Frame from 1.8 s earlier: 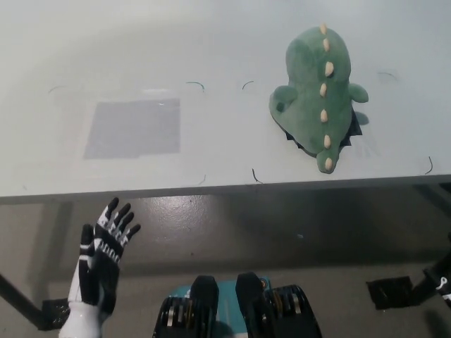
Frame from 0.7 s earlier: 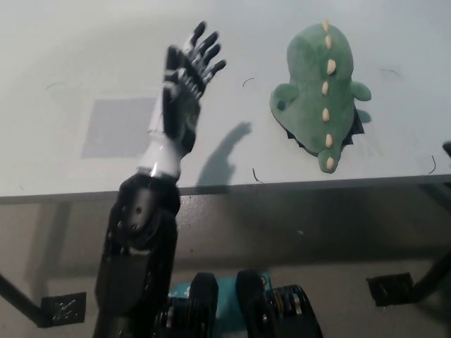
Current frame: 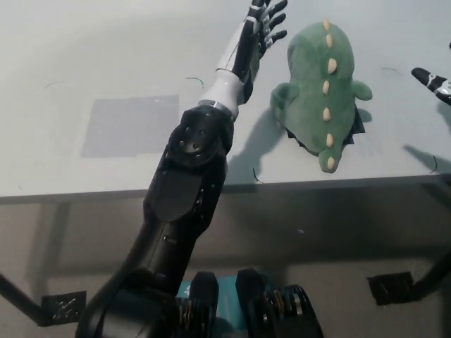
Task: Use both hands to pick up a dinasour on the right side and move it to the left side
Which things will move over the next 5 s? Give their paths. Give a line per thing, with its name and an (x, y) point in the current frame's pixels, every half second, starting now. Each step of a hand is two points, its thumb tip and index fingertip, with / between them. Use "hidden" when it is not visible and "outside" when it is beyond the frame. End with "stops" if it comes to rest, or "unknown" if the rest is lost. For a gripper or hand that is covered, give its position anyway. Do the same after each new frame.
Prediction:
left robot hand: (262, 0)/(278, 0) (270, 0)/(277, 8) (257, 37)/(260, 54) (254, 57)/(255, 75) (252, 64)/(254, 83) (258, 66)/(260, 85) (271, 68)/(271, 90) (284, 69)/(280, 93) (289, 69)/(283, 94) (291, 70)/(285, 94) (286, 74)/(280, 96)
right robot hand: (414, 71)/(450, 34) (403, 79)/(448, 34) (393, 108)/(432, 65) (373, 115)/(409, 82) (373, 109)/(407, 82) (357, 111)/(390, 82) (326, 105)/(359, 77) (314, 105)/(350, 73) (313, 106)/(351, 71) (311, 108)/(351, 74) (300, 118)/(341, 88)

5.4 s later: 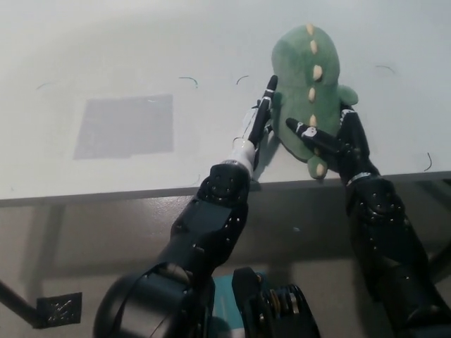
green plush dinosaur: (307, 100) (279, 104) (240, 109) (204, 113) (178, 117) (149, 124) (128, 127) (131, 126) (155, 121) (173, 99) (174, 87)
left robot hand: (274, 77)/(269, 99) (241, 87)/(243, 106) (197, 95)/(204, 114) (160, 102)/(169, 121) (133, 107)/(142, 125) (104, 116)/(115, 134) (84, 118)/(94, 136) (87, 117)/(97, 136) (85, 117)/(101, 125) (57, 121)/(84, 114) (42, 143)/(72, 127)
right robot hand: (288, 121)/(331, 92) (259, 132)/(305, 99) (223, 142)/(267, 104) (189, 151)/(231, 107) (165, 156)/(204, 111) (144, 165)/(178, 115) (127, 166)/(159, 117) (131, 160)/(161, 110) (156, 135)/(183, 83) (193, 119)/(220, 64) (235, 135)/(262, 72)

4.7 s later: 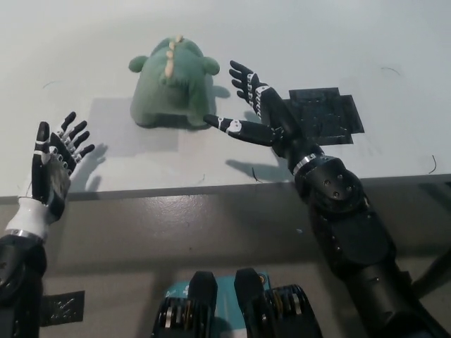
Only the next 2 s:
left robot hand: (44, 123)/(73, 113) (41, 155)/(72, 135) (49, 183)/(80, 157) (69, 200)/(100, 175) (78, 208)/(107, 184)
right robot hand: (205, 118)/(231, 63) (254, 146)/(283, 79) (303, 179)/(333, 103) (349, 222)/(377, 146) (373, 251)/(401, 176)

